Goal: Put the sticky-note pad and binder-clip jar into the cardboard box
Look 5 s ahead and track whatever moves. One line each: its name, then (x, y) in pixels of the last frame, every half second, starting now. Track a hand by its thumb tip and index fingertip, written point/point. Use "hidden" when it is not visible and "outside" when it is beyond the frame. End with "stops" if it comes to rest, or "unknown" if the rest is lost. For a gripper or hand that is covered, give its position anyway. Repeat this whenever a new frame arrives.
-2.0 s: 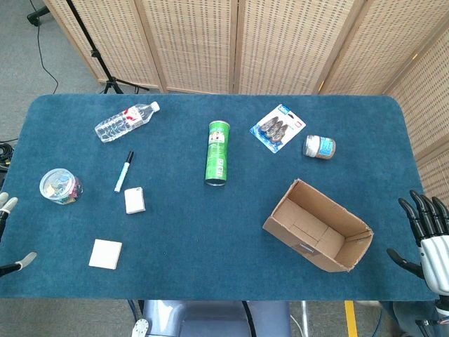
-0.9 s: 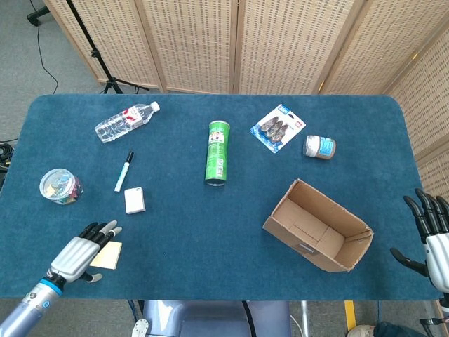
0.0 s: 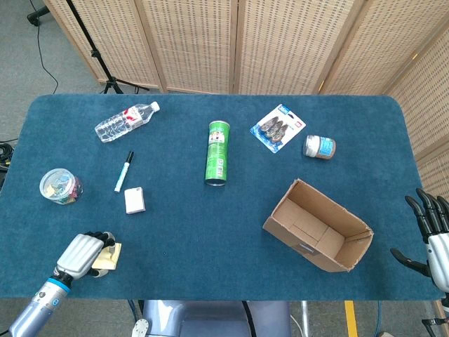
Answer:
pale yellow sticky-note pad: (105, 256) (154, 232) (217, 238) (223, 232) (223, 232) (223, 232) (223, 232) hidden (223, 232) hidden (223, 232)
left hand: (107, 272)/(114, 246) (148, 248)/(161, 226) (210, 251)/(228, 234) (206, 253)/(240, 218) (98, 220)/(99, 166) (42, 229)/(25, 171) (25, 229)/(0, 174) (20, 230)/(0, 176) (23, 230)/(0, 174) (28, 230)/(8, 169) (33, 230)/(15, 170)
right hand: (391, 249)/(406, 197) (394, 249)/(410, 195) (391, 247)/(405, 194) (392, 247)/(407, 194) (384, 249)/(392, 197) (358, 239)/(357, 192) (275, 242)/(241, 210) (219, 242)/(192, 222) (213, 240)/(188, 222) (214, 239)/(193, 224) (219, 240)/(203, 228)

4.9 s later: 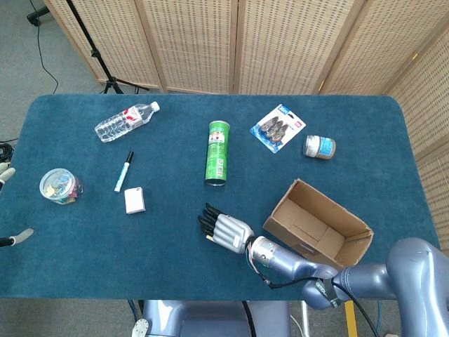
pale yellow sticky-note pad: (223, 232) (223, 232) (224, 234) (220, 237) (224, 219) (275, 203) (307, 208) (314, 215) (290, 217) stops
left hand: (33, 230)/(14, 170) (34, 230)/(17, 169) (37, 230)/(20, 169) (39, 230)/(24, 170) (40, 230)/(26, 171) (43, 230)/(31, 171) (46, 230)/(34, 171) (47, 231)/(36, 171) (48, 229)/(38, 170) (50, 215)/(43, 159) (47, 209)/(40, 159)
right hand: (218, 240)/(201, 228) (222, 240)/(207, 227) (224, 240)/(211, 228) (221, 239)/(207, 226) (226, 220)/(212, 204) (278, 204)/(265, 186) (310, 210)/(298, 193) (318, 219)/(306, 204) (330, 223)/(306, 190) (385, 221)/(381, 175) (401, 228)/(414, 179)

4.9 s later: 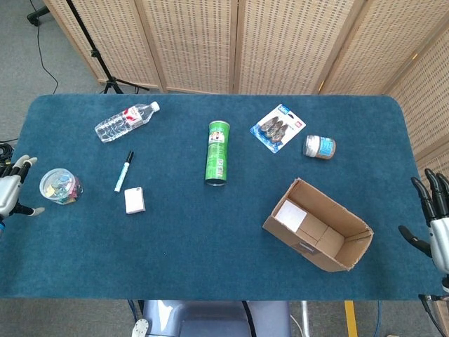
clear binder-clip jar: (61, 187) (62, 186) (68, 184) (95, 190) (171, 221) (201, 244) stops
left hand: (44, 209)/(37, 159) (58, 206)/(52, 161) (67, 202)/(64, 161) (93, 208)/(100, 169) (159, 239)/(190, 206) (188, 257)/(222, 232) (170, 247)/(203, 210) (103, 226)/(108, 174) (44, 219)/(25, 160) (31, 224)/(7, 165) (32, 224)/(9, 165)
right hand: (400, 227)/(412, 178) (402, 230)/(420, 182) (400, 232)/(417, 183) (400, 232)/(418, 183) (404, 231)/(425, 181) (403, 231)/(424, 181) (402, 232)/(422, 182) (391, 234)/(397, 186) (343, 246)/(319, 208) (269, 263)/(236, 246) (224, 263)/(197, 251)

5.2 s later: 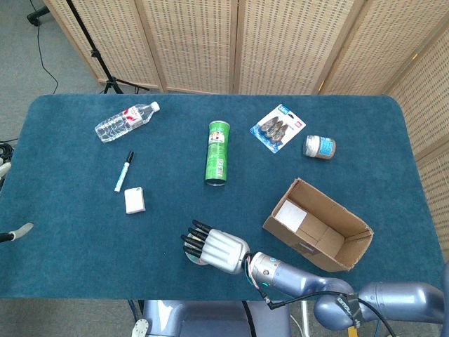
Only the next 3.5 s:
clear binder-clip jar: (202, 246) (202, 246) (202, 248) (194, 246) (234, 185) (302, 197) (326, 214) (315, 222)
left hand: (32, 224)/(10, 164) (32, 223)/(9, 163) (32, 223)/(11, 164) (36, 224)/(15, 164) (41, 224)/(24, 165) (46, 226)/(31, 166) (47, 227)/(34, 168) (48, 227)/(36, 168)
right hand: (209, 261)/(184, 249) (205, 260)/(182, 242) (203, 261)/(182, 244) (199, 260)/(175, 239) (247, 201)/(220, 165) (317, 213)/(291, 176) (339, 229)/(315, 195) (347, 232)/(320, 196)

